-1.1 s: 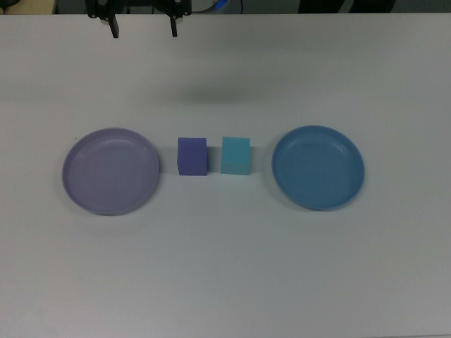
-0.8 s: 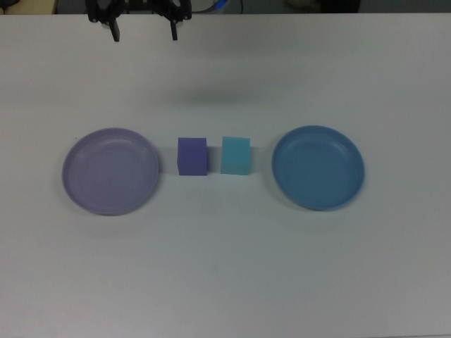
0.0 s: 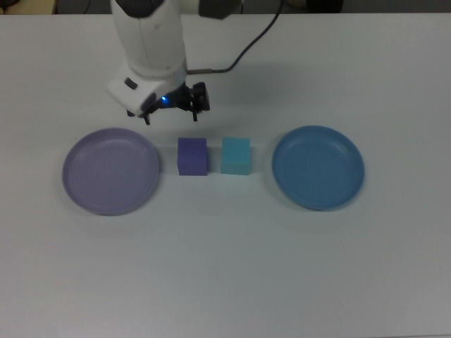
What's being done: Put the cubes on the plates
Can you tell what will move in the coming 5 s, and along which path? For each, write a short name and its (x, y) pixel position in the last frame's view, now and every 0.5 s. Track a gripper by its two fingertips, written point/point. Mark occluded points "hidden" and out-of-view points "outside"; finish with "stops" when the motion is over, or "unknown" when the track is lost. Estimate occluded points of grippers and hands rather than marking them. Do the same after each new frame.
purple cube: (192, 156) (192, 158) (190, 158) (185, 163) (118, 145) (104, 169) (92, 174) stops
light blue cube: (235, 156) (235, 156) (235, 156) (235, 156) (235, 156) (235, 156) (235, 156) (235, 156) (231, 154) (226, 152) (219, 149)
gripper: (151, 121)/(194, 118) (167, 147)/(207, 144) (175, 152)/(212, 150) (173, 155)/(200, 157) (109, 130)/(134, 138) (91, 152)/(115, 166) (92, 144)/(128, 162) (193, 148)/(236, 156) (207, 150)/(247, 154) (208, 149)/(245, 153) (212, 150)/(238, 153)

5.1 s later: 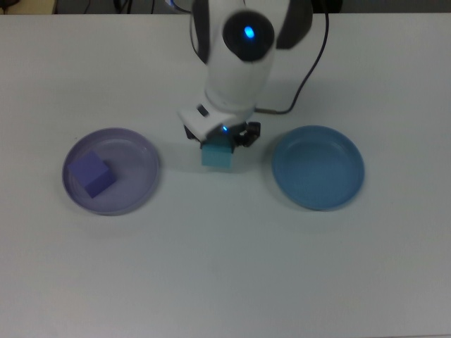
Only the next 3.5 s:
light blue cube: (218, 149) (268, 129) (319, 159) (317, 162) stops
gripper: (205, 146)/(231, 150) (252, 126)/(282, 128) (304, 155)/(330, 156) (298, 152)/(333, 154) (282, 106)/(327, 112) (156, 55)/(206, 64) (131, 53)/(182, 63) (129, 56)/(180, 62)

